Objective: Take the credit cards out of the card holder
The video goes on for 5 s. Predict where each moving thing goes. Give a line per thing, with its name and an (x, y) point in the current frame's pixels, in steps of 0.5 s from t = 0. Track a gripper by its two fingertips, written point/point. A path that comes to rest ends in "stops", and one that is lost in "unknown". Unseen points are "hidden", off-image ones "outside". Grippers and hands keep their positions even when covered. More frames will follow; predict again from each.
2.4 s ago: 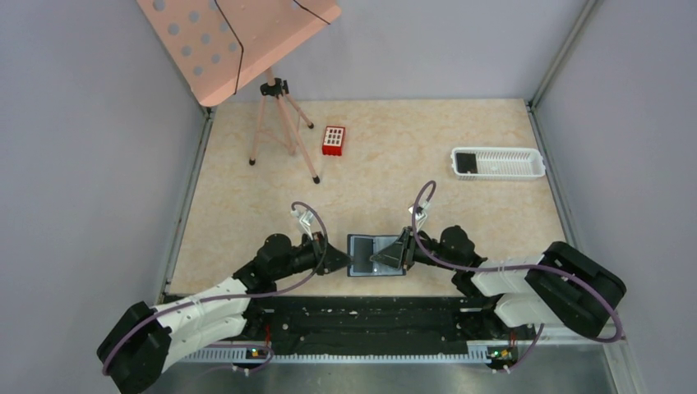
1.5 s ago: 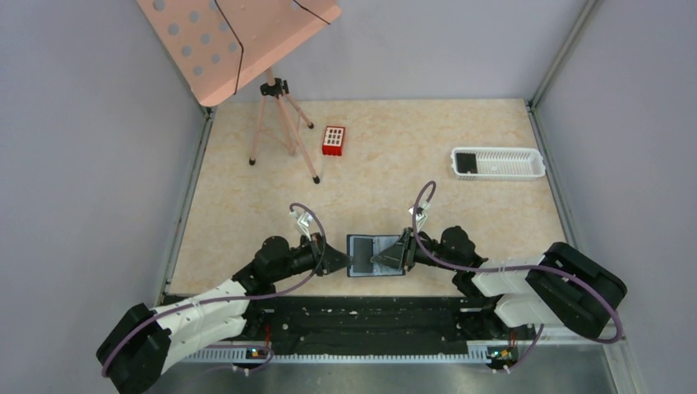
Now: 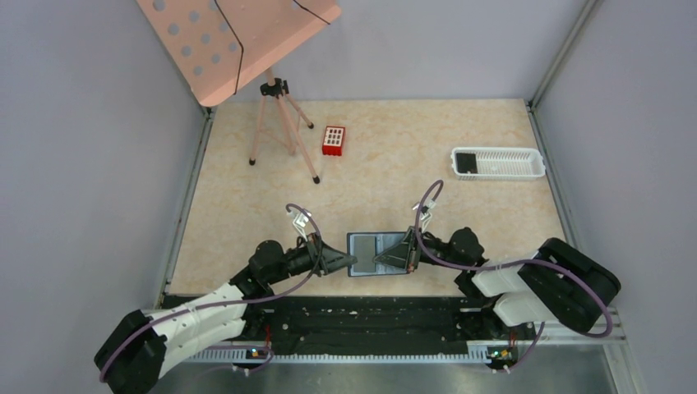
black credit card: (365, 255) (366, 257) (366, 257) (368, 259) (372, 259) (375, 257) (375, 259) (380, 255) (384, 242) (387, 242) (381, 243)
robot's left gripper: (355, 258)/(355, 258) (355, 259)/(356, 259) (356, 259)/(356, 259) (357, 262)/(357, 262) (356, 261)/(356, 261) (353, 260)/(353, 260) (348, 262)/(348, 262) (344, 257)/(347, 256) (333, 251)/(348, 249) (338, 241)/(350, 247) (366, 249)/(373, 267)
robot's right gripper: (375, 258)/(375, 258) (376, 261)/(376, 261) (377, 261)/(377, 261) (379, 264)/(379, 264) (382, 263)/(382, 263) (384, 263)/(384, 263) (382, 264)/(382, 264) (388, 258)/(388, 258) (392, 245)/(392, 245) (395, 246)/(395, 246) (385, 252)/(385, 252)

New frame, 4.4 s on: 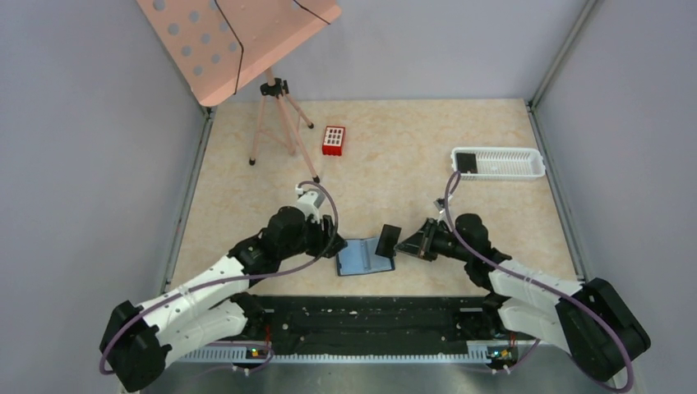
black credit card: (388, 242) (382, 243) (377, 244) (377, 245) (372, 242) (367, 241) (371, 254) (377, 265) (377, 268) (384, 259) (403, 213)
robot's left gripper: (334, 241)/(346, 243) (365, 248)/(373, 265) (369, 248)/(375, 267) (369, 249)/(372, 256) (363, 249)/(363, 249) (356, 252)/(356, 252) (361, 263)/(361, 263) (370, 273)/(370, 273) (369, 272)/(369, 272) (366, 271)/(366, 271) (339, 241)/(361, 265)
robot's right gripper: (395, 246)/(395, 246) (386, 252)/(386, 252) (385, 250)/(385, 250) (383, 249)/(383, 249) (384, 246)/(386, 246) (390, 237)/(393, 232) (382, 242)/(384, 237) (381, 263)/(381, 258) (382, 264)/(382, 257) (380, 263)/(380, 263) (390, 230)/(390, 230)

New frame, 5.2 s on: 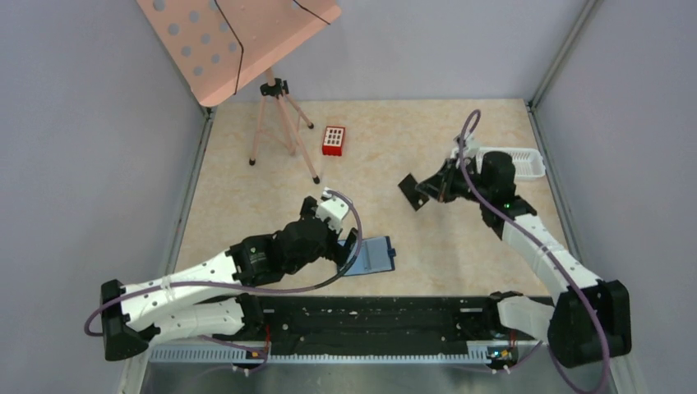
black credit card: (413, 192) (468, 159) (486, 155) (484, 160) (480, 159) (479, 156) (480, 152) (473, 152) (467, 155) (464, 158) (464, 160)
robot's left gripper: (326, 220)/(354, 241) (301, 216)/(330, 237) stops
robot's right gripper: (417, 186)/(417, 186) (478, 153)/(478, 153) (492, 151)/(492, 151) (486, 158)/(486, 158) (484, 155)/(484, 155) (482, 156)/(482, 156) (486, 148)/(486, 148) (478, 146)/(478, 146) (471, 153)/(471, 153) (470, 155)/(470, 155) (469, 158)/(470, 159)

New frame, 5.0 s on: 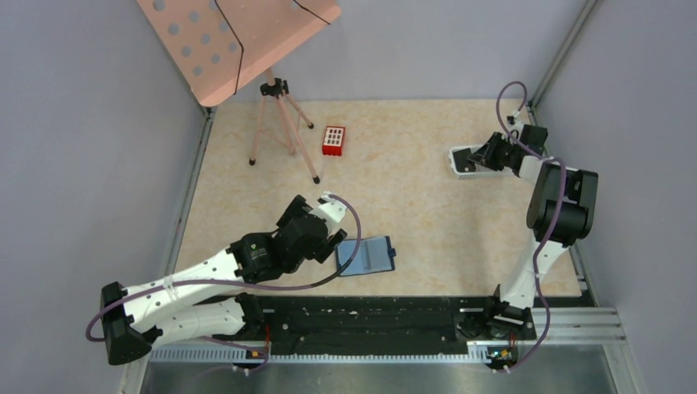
robot's left gripper: (299, 216)/(326, 237) (299, 215)/(326, 236) (296, 216)/(324, 236) (302, 212)/(332, 220) (324, 231)/(349, 236) (327, 241)/(353, 240) (329, 248)/(353, 244) (336, 263)/(348, 261) stops
robot's right gripper: (469, 158)/(471, 159) (468, 159)/(473, 161) (450, 164)/(458, 167) (394, 235)/(404, 236) (379, 248)/(391, 248) (375, 250)/(386, 251) (371, 252)/(383, 253) (366, 252)/(376, 253) (355, 258)/(363, 258) (377, 248)/(388, 246) (383, 250)/(395, 249)

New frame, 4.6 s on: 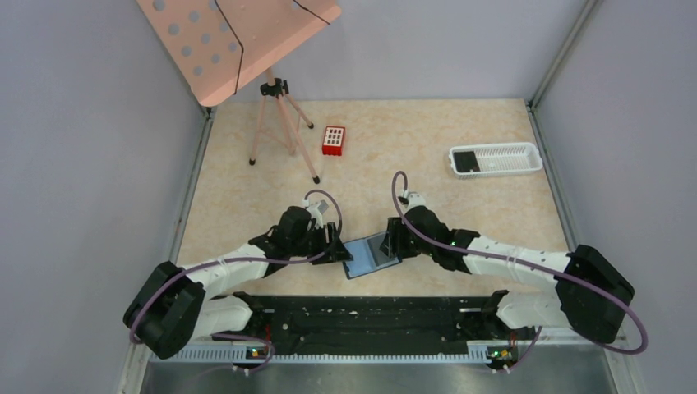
blue card holder: (370, 255) (370, 255) (368, 255) (368, 256) (368, 256) (369, 255) (372, 249) (370, 251) (367, 254) (361, 260) (357, 266)
dark credit card with chip: (381, 250) (380, 250) (377, 250) hidden hidden hidden hidden hidden hidden (353, 263) (347, 268)
robot's left gripper: (341, 260)/(353, 258) (340, 263)/(351, 261) (341, 263)/(351, 261) (343, 263)/(353, 261) (343, 263)/(353, 261) (338, 261)/(350, 259) (337, 261)/(351, 258) (330, 257)/(345, 254) (324, 257)/(339, 253) (327, 262)/(339, 258) (335, 259)/(341, 258)
robot's right gripper: (381, 247)/(392, 246) (383, 251)/(394, 250) (379, 251)/(388, 250) (367, 256)/(374, 254) (364, 259)/(367, 258) (367, 260)/(372, 259) (371, 259)/(376, 259) (358, 254)/(374, 248) (360, 258)/(375, 250) (358, 258)/(362, 257) (356, 265)/(360, 265)

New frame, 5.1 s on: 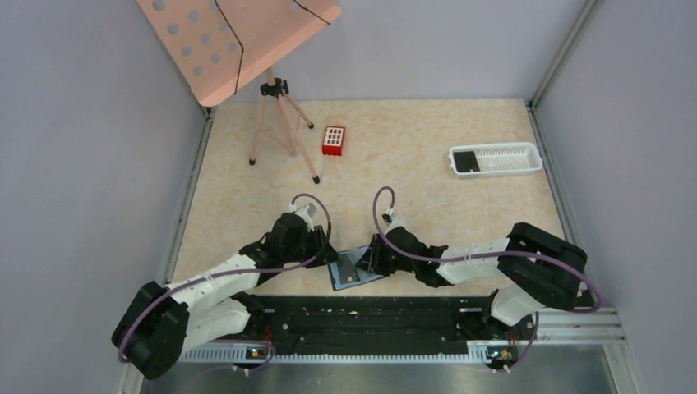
robot's left gripper: (336, 260)/(342, 258) (344, 261)/(348, 260) (362, 255)/(366, 254) (354, 246)/(359, 245) (332, 264)/(336, 263) (335, 267)/(337, 267) (336, 267)/(337, 267) (336, 268)/(338, 267) (336, 268)/(338, 268) (338, 267)/(339, 267) (341, 265)/(343, 265)
robot's right gripper: (356, 265)/(359, 266) (353, 264)/(358, 265) (363, 251)/(372, 252) (358, 262)/(363, 262) (352, 269)/(357, 268) (354, 265)/(358, 265) (352, 266)/(357, 265) (353, 265)/(358, 265) (356, 266)/(356, 266) (360, 264)/(360, 264) (368, 260)/(368, 260)

